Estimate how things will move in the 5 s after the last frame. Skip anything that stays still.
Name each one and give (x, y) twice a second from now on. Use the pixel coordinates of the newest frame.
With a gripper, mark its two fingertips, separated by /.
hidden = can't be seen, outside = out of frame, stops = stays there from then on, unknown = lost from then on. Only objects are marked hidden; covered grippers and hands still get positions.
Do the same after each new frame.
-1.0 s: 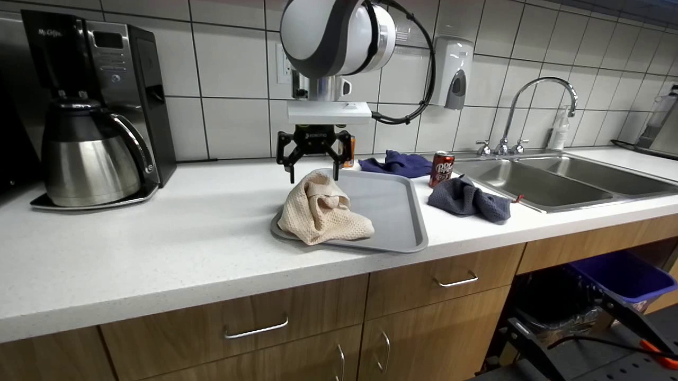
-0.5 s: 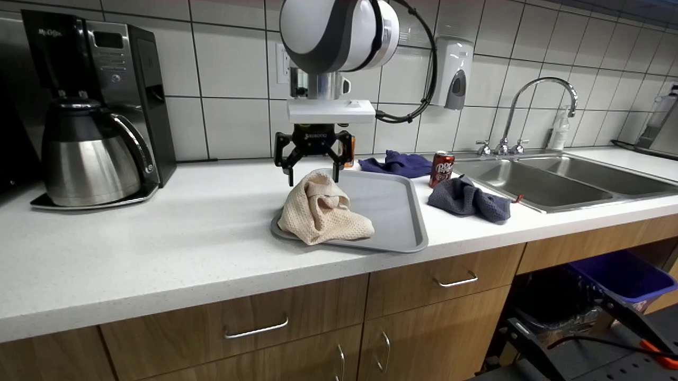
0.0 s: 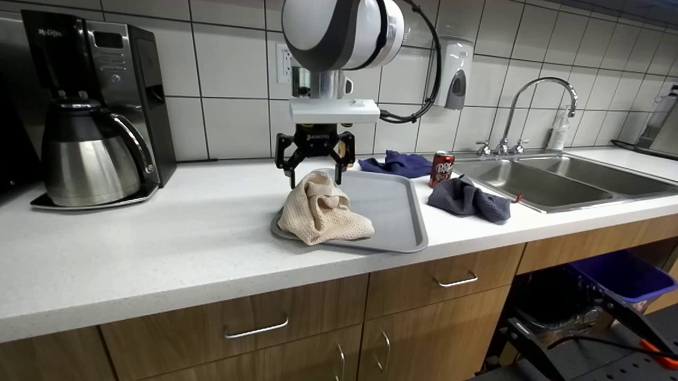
beige knitted cloth: (322, 213) (322, 213) (320, 211) (316, 205) (305, 197) (275, 188) (242, 185) (209, 187) (197, 197) (193, 207) (192, 212)
gripper: (335, 183)/(294, 187) (338, 188)/(298, 193) (326, 195)/(310, 197) (315, 189)/(312, 189) (302, 167)/(298, 167) (277, 155)/(273, 155) (242, 152)/(238, 152) (209, 155)/(205, 155) (193, 169)/(188, 169) (187, 183)/(182, 184) (194, 178)/(168, 181)

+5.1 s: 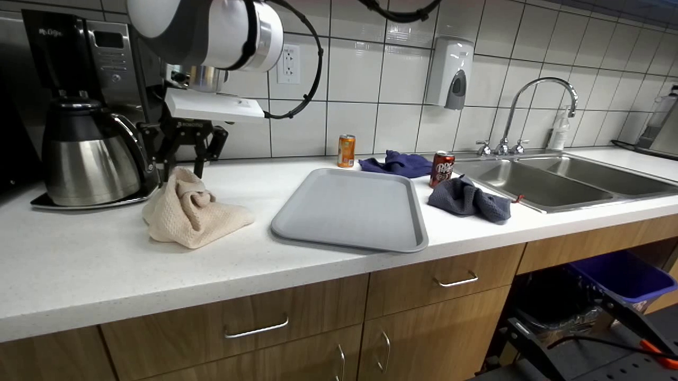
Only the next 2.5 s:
gripper: (196, 176)/(166, 179) (210, 162)/(164, 167) (224, 152)/(180, 156) (248, 145)/(207, 149) (275, 139)/(235, 142) (301, 133)/(262, 135)

